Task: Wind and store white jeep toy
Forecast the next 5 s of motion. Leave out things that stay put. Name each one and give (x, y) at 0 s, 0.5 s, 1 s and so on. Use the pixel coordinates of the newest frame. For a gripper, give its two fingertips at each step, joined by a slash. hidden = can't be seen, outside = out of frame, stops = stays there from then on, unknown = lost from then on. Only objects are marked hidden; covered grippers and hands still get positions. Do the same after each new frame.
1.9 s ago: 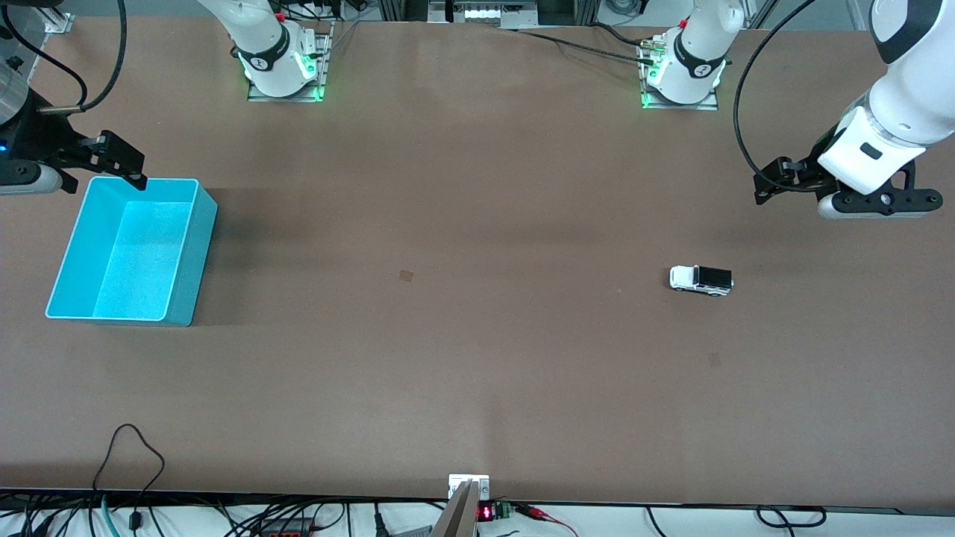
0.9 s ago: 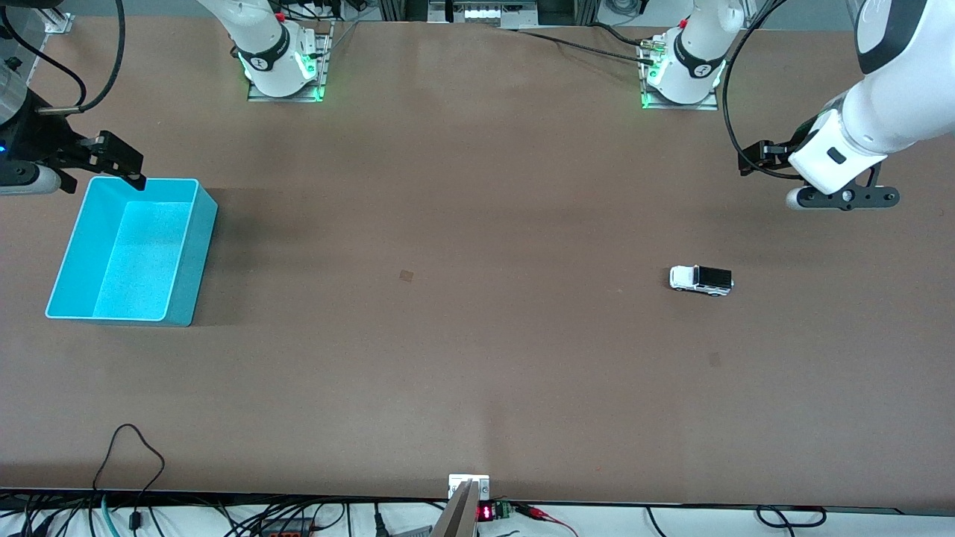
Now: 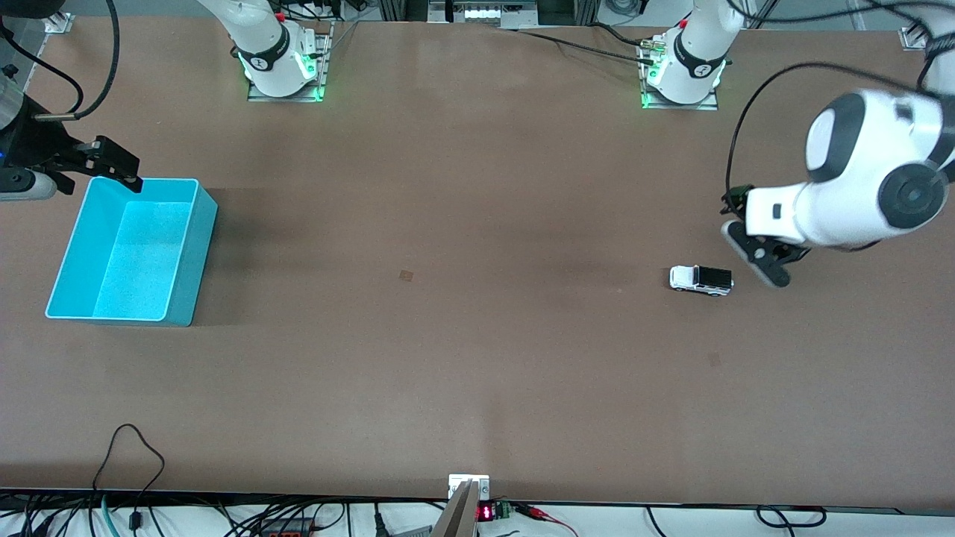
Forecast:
white jeep toy: (701, 279) (701, 279) (701, 279) (701, 279) (704, 280) (722, 282) (761, 283) (801, 283) (801, 278) (783, 276) (731, 279)
robot's left gripper: (726, 212)/(758, 247) (713, 251)/(730, 290) (708, 262)/(717, 300) (702, 265)/(708, 293) (706, 270)/(710, 290) (721, 270)/(724, 291) (782, 272)/(786, 293) (808, 272)/(813, 292) (799, 256)/(804, 290) (807, 247)/(807, 286) (824, 233)/(829, 278)

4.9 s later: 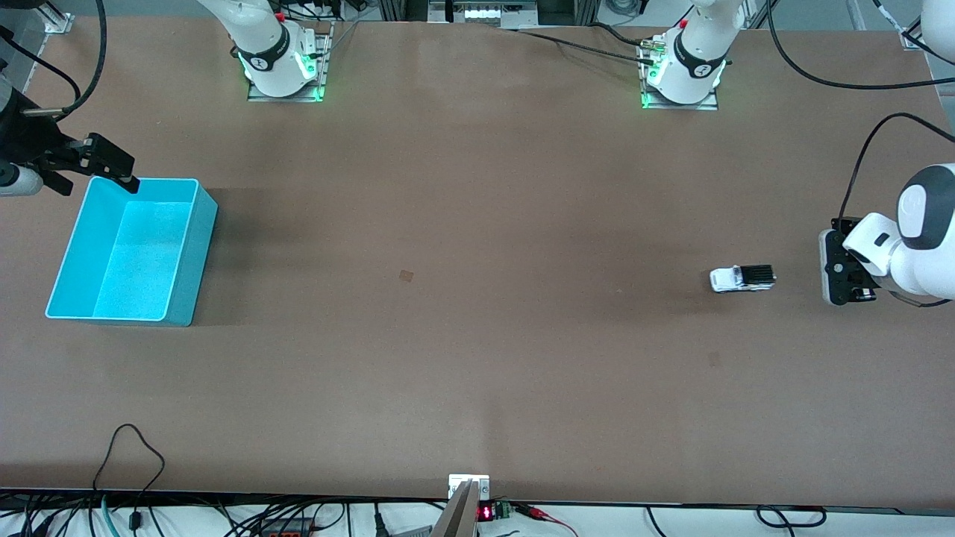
white jeep toy: (742, 279) (650, 283) (539, 287) (416, 291) (298, 296) (222, 300) (222, 300) (222, 300) (222, 300) (222, 300) (211, 303)
robot's left gripper: (824, 236)/(828, 280) (817, 224)/(832, 269) (812, 219)/(845, 260) (795, 217)/(840, 248) (778, 224)/(831, 238) (782, 233)/(836, 241) (787, 244)/(843, 249) (798, 220)/(858, 225) stops
robot's right gripper: (74, 192)/(134, 190) (73, 192)/(133, 190) (75, 194)/(135, 192) (75, 196)/(135, 194) (75, 198)/(134, 197) (78, 201)/(136, 198) (123, 237)/(164, 201) (177, 281)/(188, 238) (196, 304)/(208, 264) (209, 315)/(220, 277) (217, 314)/(224, 289)

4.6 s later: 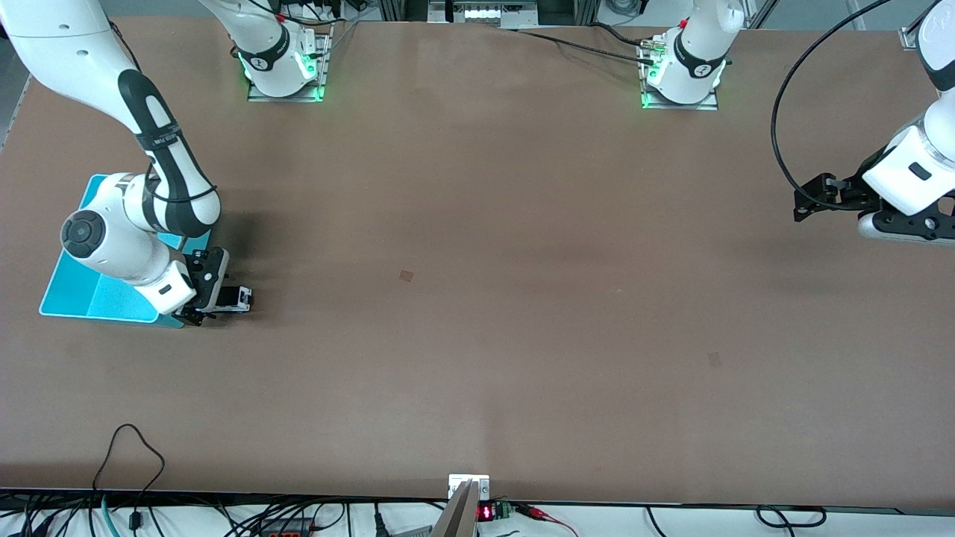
white jeep toy: (222, 300) (206, 304) (190, 309) (159, 301) (102, 272) (114, 258) (131, 254) (143, 254) (145, 259) stops
robot's right gripper: (211, 317)/(223, 280) (218, 312)/(223, 292) (200, 324)/(207, 301) (130, 311)/(147, 290) (85, 276)/(110, 267) (104, 260)/(127, 259) (129, 254)/(151, 254) (116, 256)/(145, 256) (84, 254)/(128, 253) (74, 248)/(126, 241) (66, 222)/(123, 218)

